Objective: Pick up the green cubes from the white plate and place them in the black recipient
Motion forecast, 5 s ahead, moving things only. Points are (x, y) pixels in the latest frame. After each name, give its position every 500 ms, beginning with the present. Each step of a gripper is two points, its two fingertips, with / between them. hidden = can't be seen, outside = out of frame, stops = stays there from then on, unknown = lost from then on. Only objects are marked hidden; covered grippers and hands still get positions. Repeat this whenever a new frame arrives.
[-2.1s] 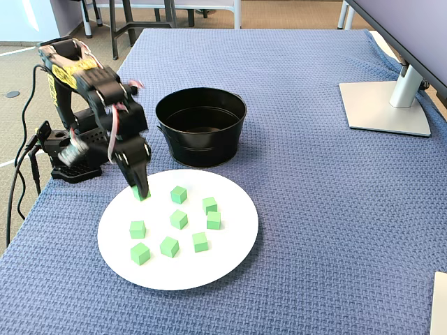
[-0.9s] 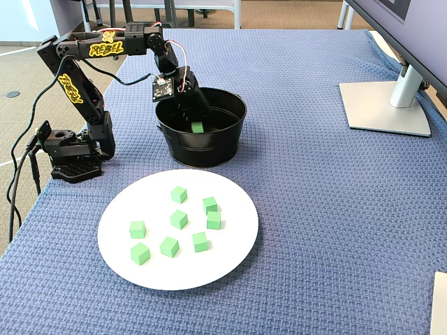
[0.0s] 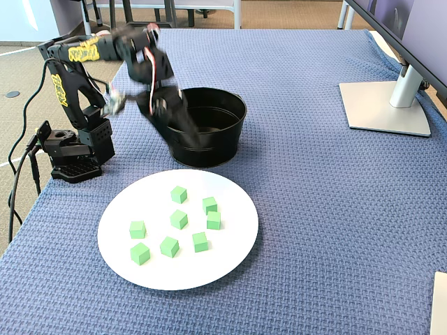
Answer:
green cube: (179, 195) (179, 195) (179, 195) (179, 195) (176, 195) (173, 195) (176, 165) (198, 106) (201, 111) hidden (199, 137)
gripper: (177, 151)/(195, 152) (168, 187)/(185, 192) (164, 199)/(181, 203) (168, 195)/(183, 198) (172, 192)/(184, 194) (170, 194)/(172, 194) (171, 167)/(173, 167) (200, 100)/(202, 99) (199, 111)/(201, 111) (196, 113)/(226, 104) (194, 110)/(225, 101)

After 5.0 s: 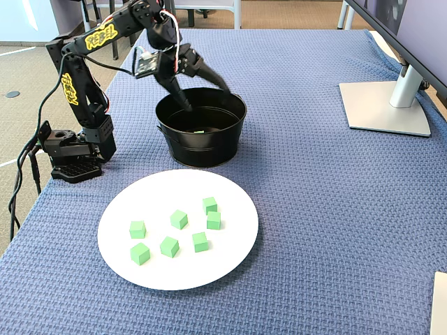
green cube: (138, 230) (138, 230) (138, 230) (138, 230) (135, 230) (137, 220) (158, 171) (186, 121) (197, 122) hidden hidden
gripper: (194, 110)/(225, 101) (154, 183)/(184, 183) (133, 206)/(159, 207) (124, 228)/(153, 224) (126, 236)/(153, 232) (127, 236)/(130, 236) (154, 180)/(157, 180) (189, 104)/(192, 103) (193, 106)/(196, 105) (191, 107)/(223, 97) (174, 160)/(195, 163)

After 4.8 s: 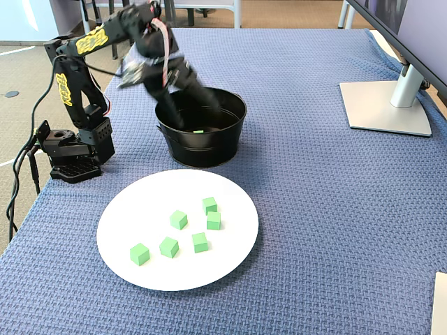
green cube: (179, 219) (179, 219) (179, 219) (179, 219) (175, 219) (175, 181) (189, 121) hidden hidden hidden hidden
gripper: (186, 124)/(216, 117) (162, 193)/(176, 202) (166, 209)/(184, 220) (171, 216)/(189, 225) (171, 216)/(176, 219) (167, 202)/(169, 203) (188, 113)/(190, 113) (197, 121)/(201, 120) (195, 117)/(222, 112) (177, 132)/(179, 132) (145, 196)/(153, 200)

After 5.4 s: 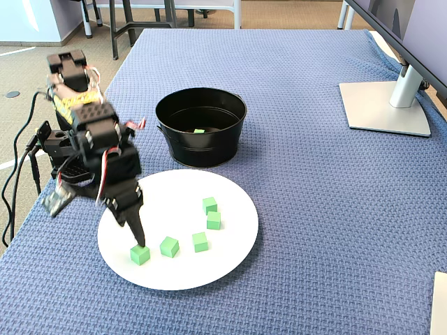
green cube: (140, 253) (140, 253) (140, 253) (138, 246) (145, 189) (176, 119) (191, 112) hidden hidden hidden hidden
gripper: (125, 228)/(139, 242) (127, 246)/(142, 259) (129, 251)/(137, 259) (128, 250)/(130, 251) (136, 199)/(138, 201) (166, 113)/(168, 112) (189, 115)/(191, 114) (188, 110)/(209, 105) (178, 151)/(191, 152) (180, 196)/(199, 194) (192, 220)/(209, 211)

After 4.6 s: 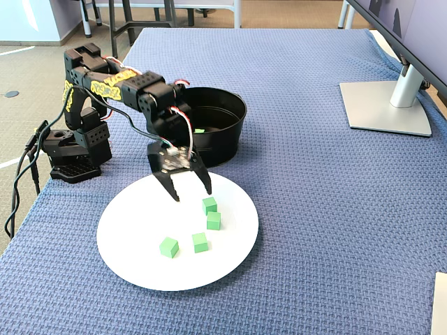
green cube: (210, 206) (210, 206) (210, 206) (210, 206) (208, 204) (206, 202) (204, 199) (194, 162) (193, 124) (195, 109) hidden
gripper: (183, 203)/(202, 199) (193, 216)/(210, 208) (191, 210)/(207, 202) (197, 208)/(212, 200) (204, 210)/(218, 204) (202, 215)/(213, 210) (201, 214)/(204, 213) (189, 156)/(191, 155) (190, 132)/(192, 131) (194, 103)/(196, 102) (203, 107)/(225, 97)

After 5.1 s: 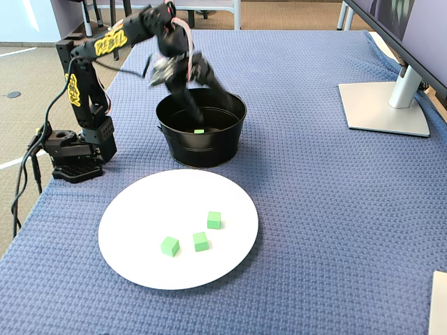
green cube: (169, 247) (169, 247) (169, 247) (169, 247) (168, 247) (163, 235) (167, 202) (185, 168) (204, 133) hidden hidden
gripper: (207, 116)/(226, 109) (163, 200)/(177, 203) (148, 243)/(163, 249) (156, 249)/(173, 255) (165, 246)/(179, 250) (165, 246)/(168, 247) (167, 177)/(169, 177) (199, 112)/(202, 112) (202, 102)/(206, 100) (202, 105)/(221, 99) (190, 172)/(203, 173)

